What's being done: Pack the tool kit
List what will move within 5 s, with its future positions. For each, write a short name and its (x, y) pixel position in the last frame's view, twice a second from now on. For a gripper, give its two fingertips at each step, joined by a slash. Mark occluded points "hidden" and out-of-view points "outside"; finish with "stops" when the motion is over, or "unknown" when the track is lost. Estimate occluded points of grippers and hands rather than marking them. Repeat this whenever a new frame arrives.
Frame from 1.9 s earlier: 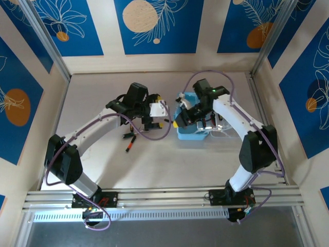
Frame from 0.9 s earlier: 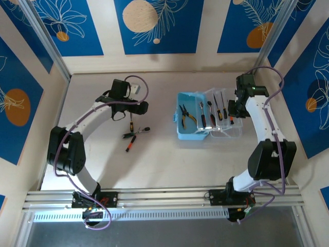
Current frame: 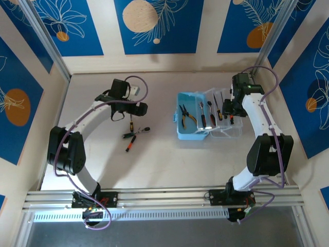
green-handled ratchet wrench: (136, 133) (136, 133) (136, 133) (136, 133) (136, 133) (136, 133) (136, 133) (136, 132) (134, 128) (132, 124) (149, 112)
orange and black screwdriver: (133, 140) (133, 140) (133, 140) (133, 140) (133, 140) (133, 140) (139, 137) (144, 136) (144, 136) (144, 136) (142, 138)
robot's left gripper: (128, 105)/(144, 109) (122, 114)/(138, 118) (125, 124)/(136, 126) (126, 126)/(136, 128) (126, 121)/(137, 124) (140, 130)/(148, 136) (141, 129)/(149, 135) (142, 129)/(149, 135) (142, 128)/(145, 130) (138, 120)/(141, 122) (148, 101)/(151, 103)
robot's right gripper: (227, 114)/(237, 114) (204, 112)/(222, 111) (200, 112)/(218, 111) (205, 112)/(224, 112) (210, 117)/(229, 118) (208, 118)/(227, 120) (208, 118)/(227, 120) (207, 119)/(226, 120) (207, 119)/(225, 120) (207, 119)/(225, 120) (202, 117)/(220, 117)

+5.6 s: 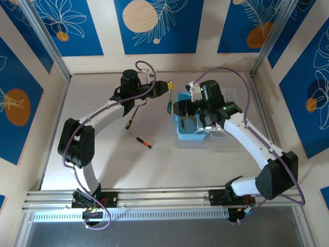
green-handled ratchet wrench: (170, 98) (173, 95) (180, 96) (204, 102) (202, 110) (201, 112) (201, 115) stops
file with yellow and black handle: (133, 117) (133, 117) (133, 117) (133, 117) (133, 117) (133, 117) (133, 117) (133, 117) (134, 114) (137, 106) (170, 96)
robot's left gripper: (171, 87)/(172, 87) (173, 85)/(174, 84) (168, 92)/(174, 89) (128, 99)/(143, 99) (127, 106)/(142, 107) (127, 107)/(142, 108) (121, 115)/(136, 117) (124, 125)/(132, 126) (127, 124)/(128, 125) (133, 118)/(134, 118) (165, 108)/(165, 108)
robot's right gripper: (175, 107)/(186, 105) (169, 104)/(174, 103) (178, 102)/(179, 102) (202, 111)/(204, 111) (201, 117)/(202, 117) (198, 114)/(205, 114) (191, 108)/(209, 107) (191, 109)/(209, 108) (191, 110)/(209, 109) (193, 108)/(211, 107) (191, 101)/(208, 103)

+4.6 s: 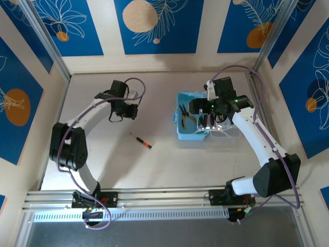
file with yellow and black handle: (138, 105) (173, 97) (191, 99) (198, 97) (208, 102) (219, 107) (216, 109) stops
orange and black screwdriver: (140, 140) (140, 140) (140, 140) (140, 140) (140, 140) (140, 140) (140, 140) (140, 140) (140, 140) (144, 139) (151, 137)
robot's left gripper: (135, 115)/(136, 115) (170, 107)/(170, 107) (187, 112)/(187, 112) (177, 107)/(185, 107) (139, 106)/(154, 109) (139, 108)/(153, 110) (138, 109)/(153, 111) (133, 116)/(148, 119) (126, 143)/(143, 141) (133, 138)/(144, 135) (138, 139)/(138, 139)
robot's right gripper: (193, 108)/(211, 107) (191, 99)/(206, 102) (184, 96)/(191, 98) (196, 95)/(196, 95) (224, 95)/(224, 95) (221, 101)/(221, 101) (216, 106)/(219, 106) (211, 103)/(225, 104) (202, 102)/(220, 101) (199, 104)/(217, 102) (198, 103)/(216, 102)

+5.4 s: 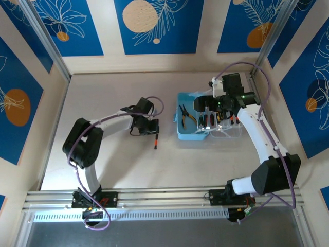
orange and black screwdriver: (157, 135) (170, 122) (183, 108) (196, 95) (230, 106) (232, 109) stops
robot's left gripper: (157, 133)/(157, 133) (179, 101)/(179, 101) (183, 94)/(184, 94) (165, 95)/(174, 94) (138, 99)/(153, 101) (139, 105)/(154, 107) (141, 106)/(156, 108) (143, 108)/(158, 111) (157, 111)/(172, 115) (161, 111)/(175, 116) (162, 112)/(175, 116)
robot's right gripper: (197, 106)/(215, 104) (189, 108)/(201, 108) (177, 108)/(184, 107) (193, 102)/(193, 102) (233, 113)/(233, 113) (234, 115)/(234, 115) (230, 116)/(234, 116) (226, 112)/(245, 116) (247, 124)/(257, 139) (242, 134)/(245, 142) (239, 133)/(241, 139)

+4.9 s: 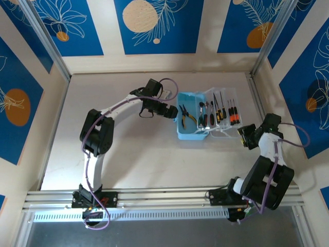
green-handled ratchet wrench: (201, 115) (201, 115) (201, 115) (198, 113) (192, 112) (185, 114) (185, 115) (185, 115) (181, 117) (173, 123) (173, 123)
file with yellow and black handle: (216, 111) (216, 111) (216, 111) (211, 106) (199, 104) hidden hidden hidden hidden hidden hidden
orange and black screwdriver: (233, 112) (233, 112) (233, 112) (227, 108) (214, 106) hidden hidden (198, 113) (195, 112) (187, 116) (187, 116)
orange and black screwdriver: (236, 111) (236, 111) (236, 111) (231, 108) (218, 106) hidden hidden (202, 112) (198, 111) (190, 115) (190, 115)
blue toolbox with clear lid: (208, 114) (208, 114) (208, 114) (208, 112) (204, 109) (194, 110) (193, 113) (193, 113) (189, 114) (180, 120) (180, 120)
robot's left gripper: (162, 112)/(175, 115) (162, 113)/(175, 117) (160, 117)/(173, 120) (160, 119)/(174, 121) (160, 119)/(174, 121) (161, 118)/(174, 121) (158, 119)/(171, 122) (153, 119)/(164, 129) (157, 116)/(167, 129) (156, 128)/(165, 141) (152, 126)/(164, 137)
robot's right gripper: (239, 133)/(241, 139) (237, 135)/(239, 139) (237, 137)/(237, 138) (240, 130)/(240, 131) (232, 119)/(232, 119) (201, 125)/(201, 125) (196, 116)/(211, 120) (193, 104)/(210, 105) (184, 105)/(199, 102) (176, 112)/(190, 107) (176, 113)/(190, 108)

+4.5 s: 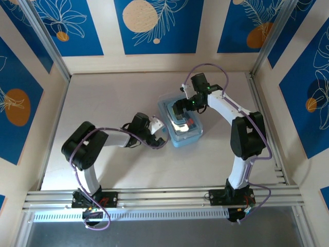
robot's left gripper: (156, 128)/(165, 141) (152, 126)/(164, 137) (151, 122)/(164, 131) (148, 123)/(162, 132) (145, 123)/(159, 131) (144, 121)/(158, 130) (142, 118)/(157, 127) (139, 114)/(155, 121) (141, 112)/(156, 120) (143, 110)/(158, 118) (144, 110)/(159, 118)

